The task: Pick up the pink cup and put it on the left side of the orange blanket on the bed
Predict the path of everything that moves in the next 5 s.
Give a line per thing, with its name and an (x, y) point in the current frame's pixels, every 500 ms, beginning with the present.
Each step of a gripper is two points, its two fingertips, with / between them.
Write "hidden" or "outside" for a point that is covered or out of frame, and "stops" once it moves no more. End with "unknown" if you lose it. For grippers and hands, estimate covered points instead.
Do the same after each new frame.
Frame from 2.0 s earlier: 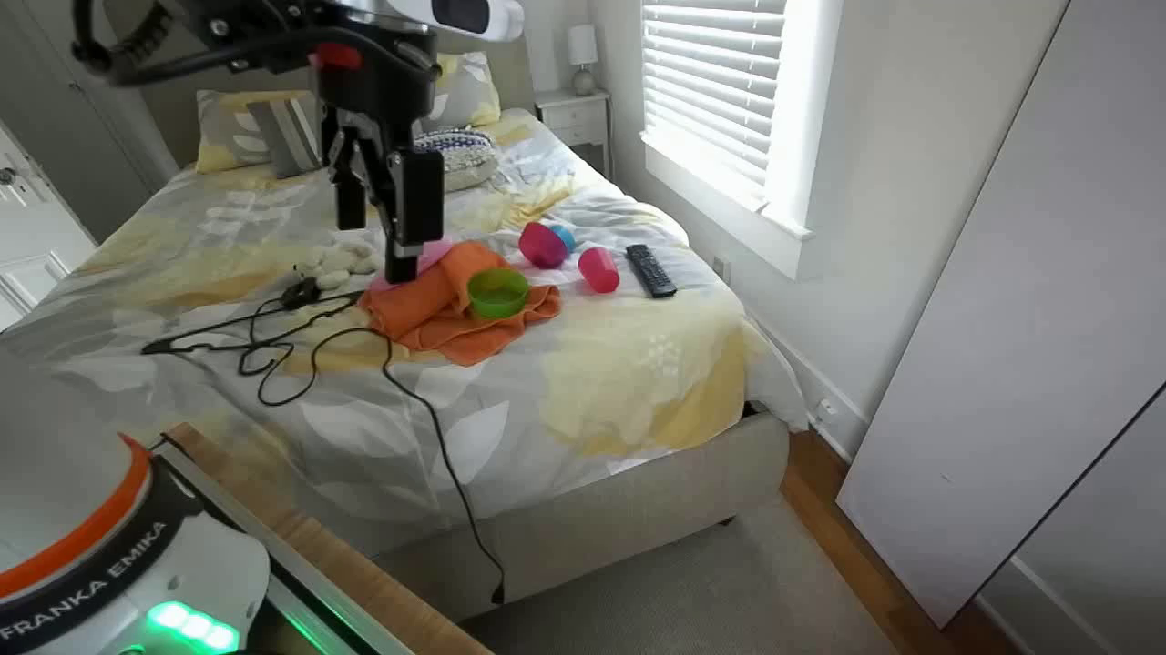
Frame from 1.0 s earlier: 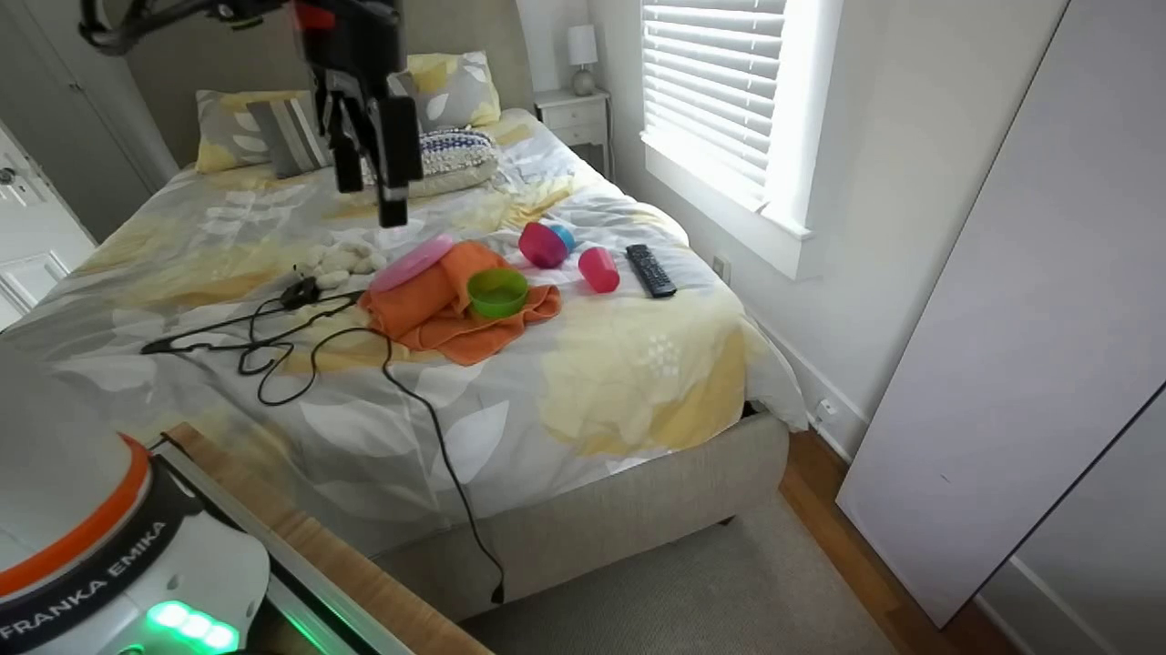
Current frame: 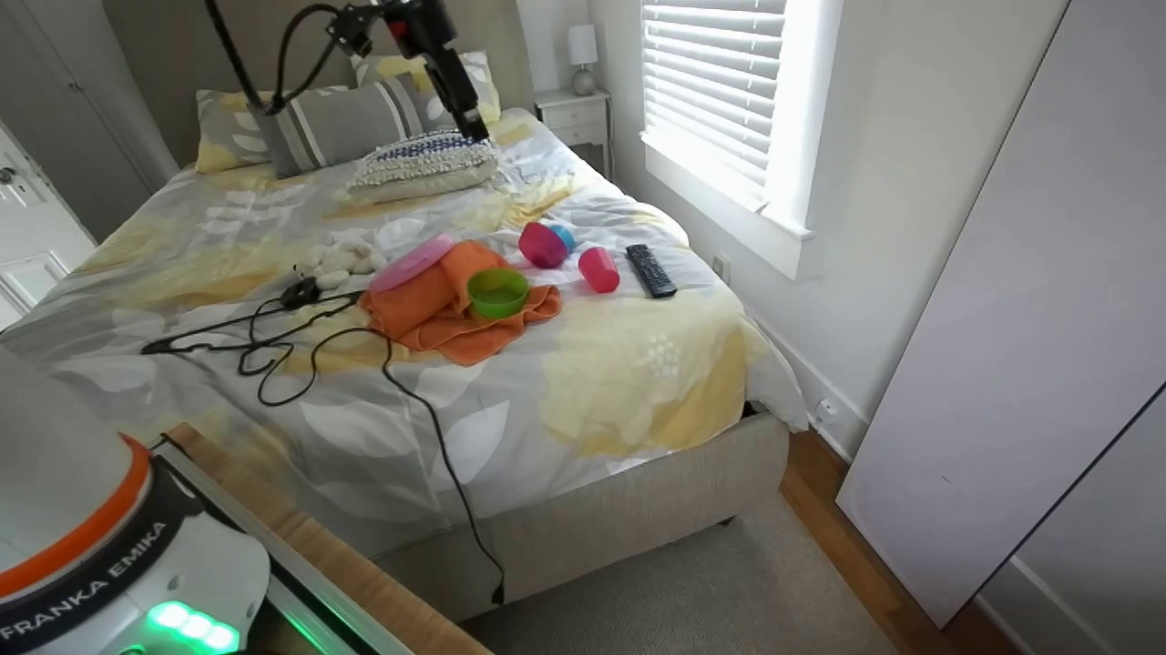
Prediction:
pink cup: (599, 269) (599, 269) (599, 269) (599, 269) (599, 269) (599, 269) (599, 270) (600, 272) (601, 274) (598, 286) (567, 251)
gripper: (484, 139)/(472, 137) (546, 163)/(533, 165) (569, 178)/(558, 183) (574, 178)/(563, 182) (578, 210)/(568, 213) (585, 232)/(576, 233) (594, 247)/(587, 245) (604, 257)/(599, 255) (602, 256)/(603, 256) (594, 267)/(594, 267) (574, 234)/(574, 234)

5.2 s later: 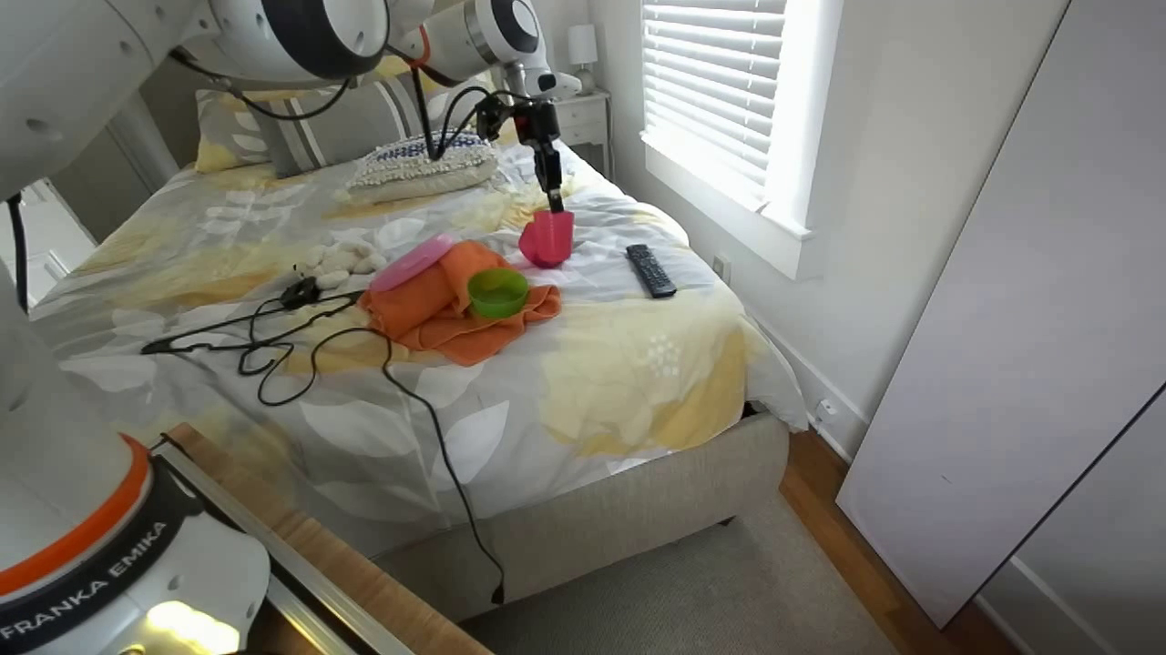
pink cup: (554, 235) (506, 211) (457, 190) (419, 186) (406, 192) (350, 220) (271, 258) (255, 275) (300, 266) (323, 272) (327, 284)
gripper: (560, 212)/(560, 212) (517, 179)/(516, 179) (475, 165)/(474, 166) (438, 161)/(437, 161) (442, 162)/(440, 162) (369, 199)/(367, 200) (302, 233)/(300, 233) (282, 254)/(280, 254) (321, 238)/(319, 238) (348, 256)/(347, 256) (346, 261)/(345, 261)

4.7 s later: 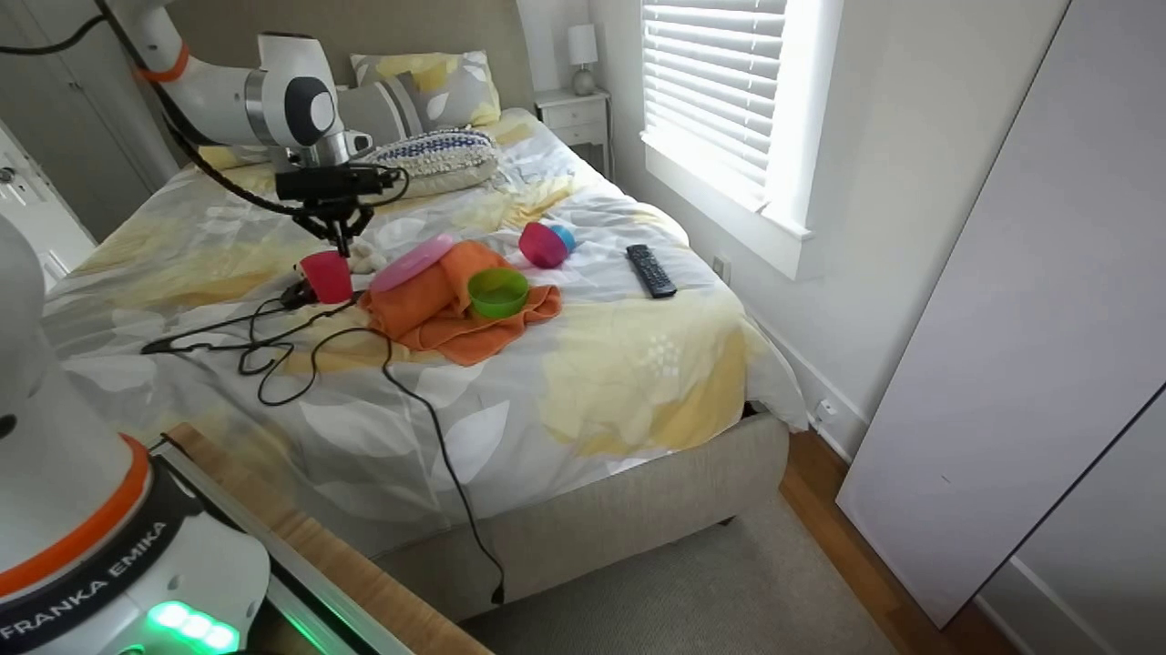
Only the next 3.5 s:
pink cup: (328, 277) (327, 290) (333, 300) (348, 299) stops
gripper: (348, 256)/(346, 256) (346, 270)/(344, 270) (353, 282)/(351, 282) (371, 279)/(369, 279) (379, 275)/(357, 280) (366, 252)/(318, 260) (368, 227)/(316, 225) (367, 218)/(311, 217)

